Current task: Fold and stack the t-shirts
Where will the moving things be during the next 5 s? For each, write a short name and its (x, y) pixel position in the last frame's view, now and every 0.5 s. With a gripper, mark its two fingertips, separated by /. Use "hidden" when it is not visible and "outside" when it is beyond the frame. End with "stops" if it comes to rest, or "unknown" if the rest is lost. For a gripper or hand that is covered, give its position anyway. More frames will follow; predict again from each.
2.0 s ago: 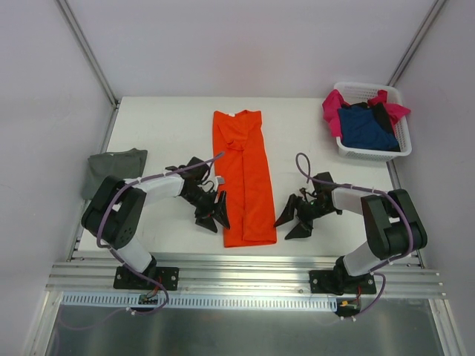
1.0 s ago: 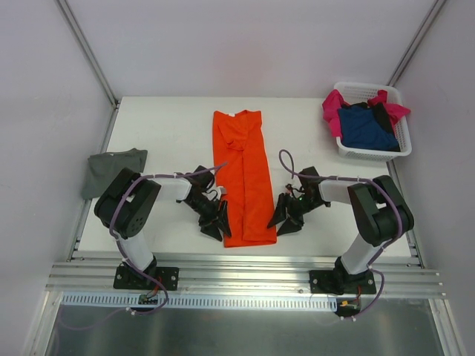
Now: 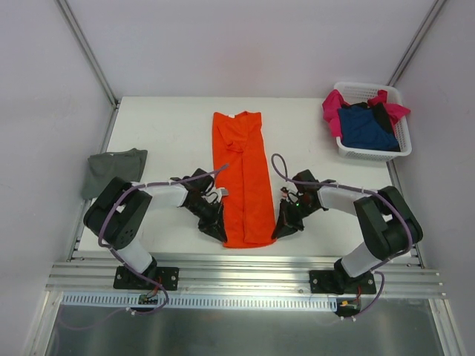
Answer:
orange t-shirt: (243, 180) (240, 163) (238, 153) (237, 149) (236, 146) stops
robot's left gripper: (227, 240)/(228, 240) (216, 205)/(217, 205) (214, 172)/(215, 171) (216, 155)/(216, 155) (214, 153)/(215, 153) (198, 150)/(218, 149) (194, 138)/(215, 139) (194, 147)/(215, 148) (196, 156)/(218, 158) (198, 165)/(216, 166) (201, 173)/(216, 171)
robot's right gripper: (272, 237)/(272, 237) (272, 198)/(272, 198) (266, 169)/(266, 169) (264, 152)/(264, 152) (261, 150)/(261, 150) (255, 144)/(270, 146) (244, 146)/(258, 148) (239, 159)/(253, 161) (237, 127)/(251, 128) (252, 122)/(265, 125) (266, 165)/(273, 175)

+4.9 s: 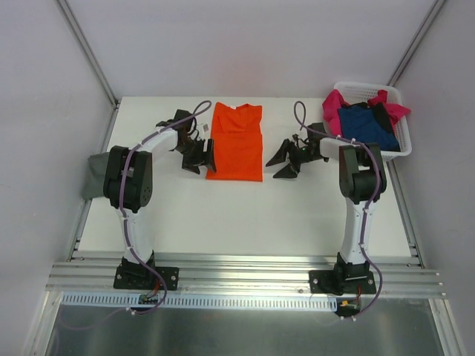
robot's left gripper: (201, 173)/(216, 171) (207, 175)/(219, 172) (210, 180)/(220, 177) (211, 182)/(219, 180) (211, 182)/(218, 180) (213, 182)/(216, 181) (212, 182)/(213, 182) (210, 168)/(211, 168) (213, 144)/(213, 144) (213, 142)/(213, 142) (210, 134)/(210, 134)
robot's right gripper: (266, 166)/(273, 176) (261, 171)/(266, 178) (258, 179)/(263, 185) (256, 179)/(261, 185) (264, 178)/(268, 183) (264, 179)/(264, 180) (267, 179)/(267, 179) (271, 167)/(271, 167) (273, 144)/(273, 144) (270, 133)/(270, 133) (263, 126)/(263, 126)

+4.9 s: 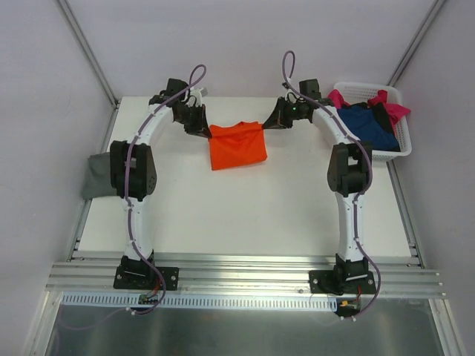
orange t-shirt: (237, 146) (234, 140) (234, 140) (234, 140) (234, 141) (222, 146) (189, 160) (154, 167) (129, 164) (123, 163) (116, 168)
robot's left gripper: (210, 136)/(211, 136) (195, 128)/(215, 127) (199, 131)/(219, 130) (196, 143)/(215, 138) (212, 144)/(222, 138) (215, 147)/(216, 147) (166, 150)/(166, 150) (135, 163)/(136, 163) (114, 155)/(115, 155) (109, 155)/(110, 154) (95, 164)/(96, 164)
robot's right gripper: (264, 127)/(264, 127) (253, 119)/(267, 125) (251, 114)/(265, 120) (241, 129)/(254, 139) (240, 131)/(252, 140) (241, 131)/(252, 140) (279, 124)/(291, 135) (274, 128)/(286, 139) stops

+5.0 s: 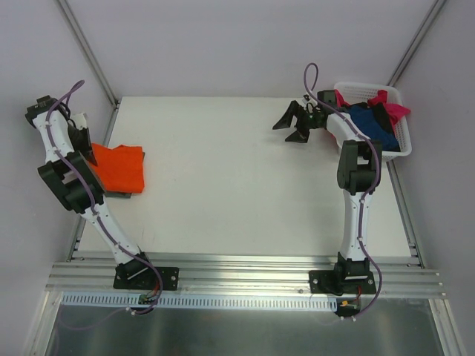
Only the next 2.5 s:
robot's left gripper: (95, 164)/(96, 164) (80, 169)/(104, 164) (110, 120)/(137, 122) (177, 92)/(204, 100) (171, 79)/(201, 88) unknown
robot's right gripper: (274, 129)/(286, 140) (274, 130)/(286, 142) (284, 131)/(301, 138) (317, 126)/(343, 129) (335, 130)/(365, 131) unknown

